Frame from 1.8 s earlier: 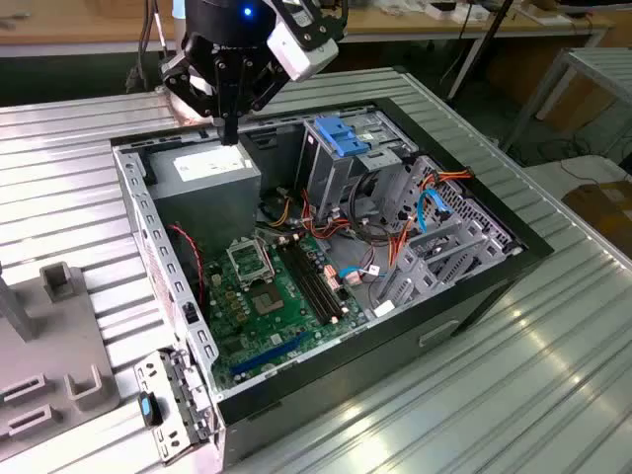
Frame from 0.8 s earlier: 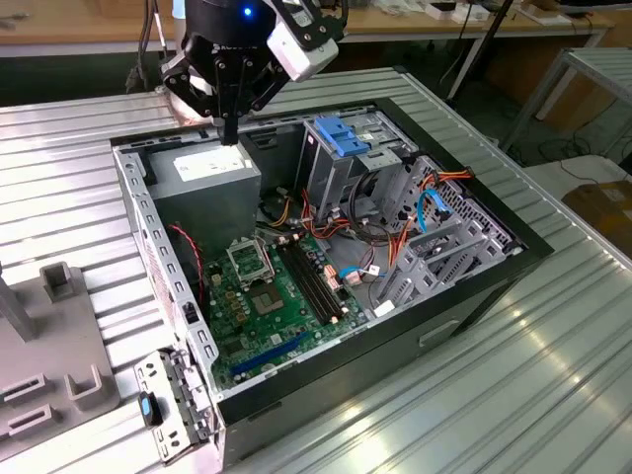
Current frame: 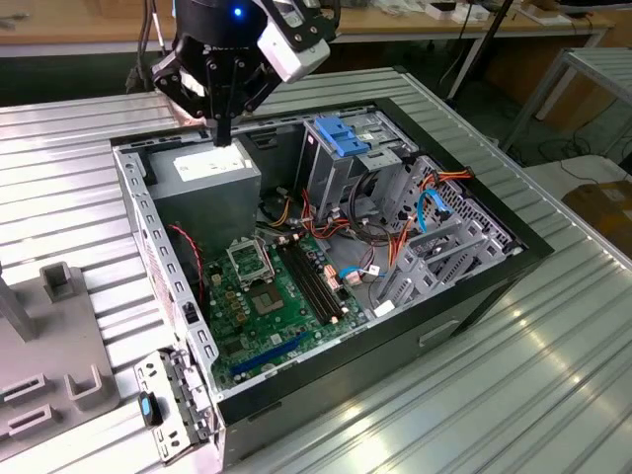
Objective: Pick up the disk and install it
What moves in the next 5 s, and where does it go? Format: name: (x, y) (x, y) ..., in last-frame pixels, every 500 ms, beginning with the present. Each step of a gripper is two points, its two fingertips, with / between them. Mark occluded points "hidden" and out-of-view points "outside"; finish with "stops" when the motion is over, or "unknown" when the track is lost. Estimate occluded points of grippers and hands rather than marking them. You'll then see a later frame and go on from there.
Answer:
gripper: (224, 143)/(223, 143) (213, 145)/(213, 145) (206, 147)/(206, 147) (200, 148)/(199, 148) (193, 149)/(193, 149) (183, 151)/(183, 151) (168, 154)/(167, 154) (152, 157)/(152, 157) (142, 159)/(141, 159) (131, 162)/(130, 162) (117, 165)/(117, 165)

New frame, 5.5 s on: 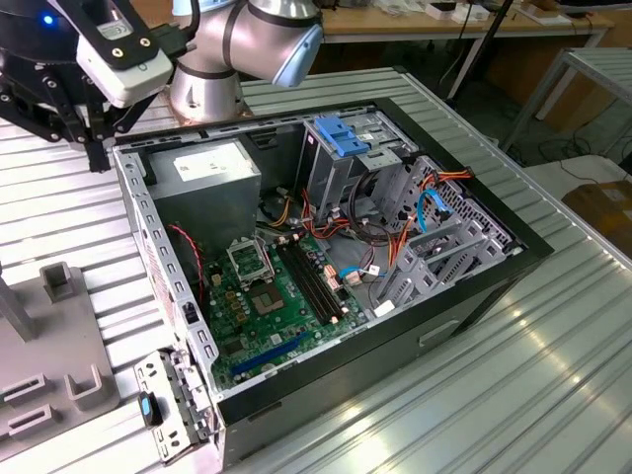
gripper: (104, 168)/(103, 168) (91, 170)/(90, 170) (81, 172)/(81, 172) (76, 173)/(75, 173) (76, 173)/(75, 173) (70, 174)/(69, 174) (59, 176)/(58, 176) (47, 178)/(47, 179) (47, 178)/(46, 179) (47, 178)/(46, 179) (38, 180)/(37, 180)

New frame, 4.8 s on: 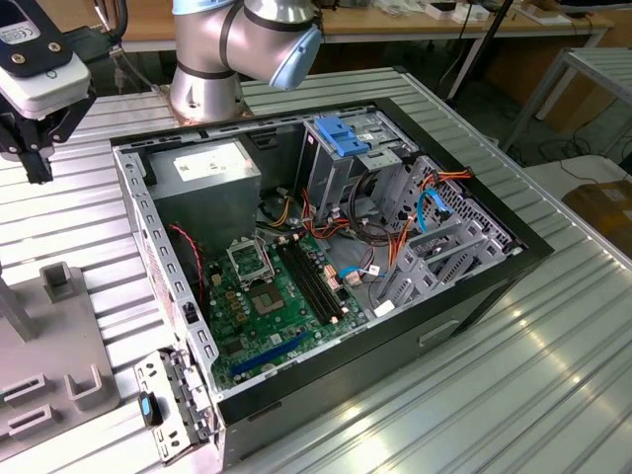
gripper: (46, 179)/(45, 179) (27, 182)/(26, 182) (16, 184)/(16, 184) (4, 187)/(4, 187) outside outside outside outside outside outside outside

